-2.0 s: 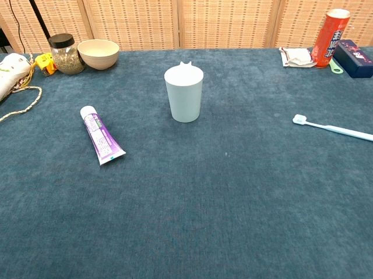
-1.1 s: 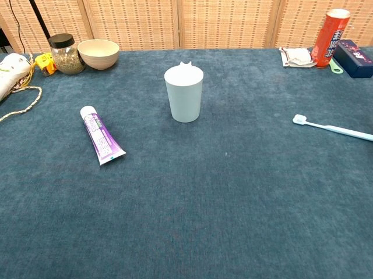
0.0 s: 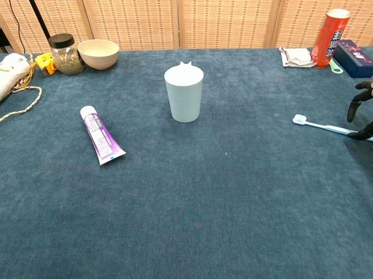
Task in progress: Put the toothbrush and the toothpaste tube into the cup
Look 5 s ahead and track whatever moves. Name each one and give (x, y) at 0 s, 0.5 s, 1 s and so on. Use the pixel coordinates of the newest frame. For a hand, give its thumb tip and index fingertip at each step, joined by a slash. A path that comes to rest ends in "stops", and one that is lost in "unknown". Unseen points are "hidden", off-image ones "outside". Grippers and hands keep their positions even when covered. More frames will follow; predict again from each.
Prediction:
light blue toothbrush: (335, 129) (335, 129) (335, 129) (335, 130) (335, 129) (335, 129) (335, 130) (337, 122) (306, 73) (239, 12) (193, 10)
right robot hand: (349, 135)/(349, 120) (344, 134)/(345, 122) (334, 135)/(336, 124) (332, 133)/(334, 127) (331, 133)/(332, 127) (332, 133)/(330, 124) (331, 134)/(332, 127) (333, 126)/(332, 119) (302, 77)/(302, 67) (238, 16)/(240, 6) (188, 9)/(193, 2)

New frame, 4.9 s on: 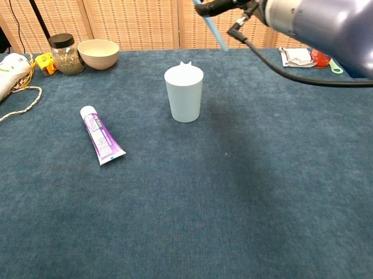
light blue toothbrush: (202, 8) (167, 18) (166, 28) (165, 46) (173, 73) (171, 75) stops
left robot hand: outside outside outside outside outside outside outside (0, 96)/(22, 55) (27, 123)/(70, 84) (58, 147)/(114, 115) (83, 153)/(131, 130)
right robot hand: (196, 7)/(201, 0) (164, 19)/(167, 11) (163, 28)/(166, 21) (162, 42)/(163, 34) (181, 39)/(175, 29) (228, 2)/(224, 0) outside outside outside outside outside

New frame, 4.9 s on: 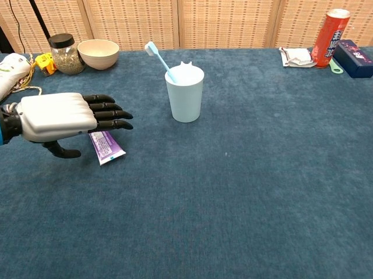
light blue toothbrush: (171, 75) (171, 75) (171, 75) (171, 75) (171, 75) (171, 75) (171, 75) (171, 75) (175, 73) (179, 71) (183, 70)
purple toothpaste tube: (101, 136) (101, 136) (97, 124) (91, 83) (93, 10) (165, 10) (184, 26) (187, 47) (190, 56) (191, 63) (192, 70)
left robot hand: (80, 153)/(132, 128) (94, 150)/(127, 137) (101, 137)/(125, 124) (93, 95)/(116, 71) (87, 0)/(108, 0) (160, 0)/(175, 0) (184, 2)/(195, 0) (188, 33)/(199, 13) (189, 45)/(200, 26) (189, 53)/(200, 34) (187, 52)/(196, 20)

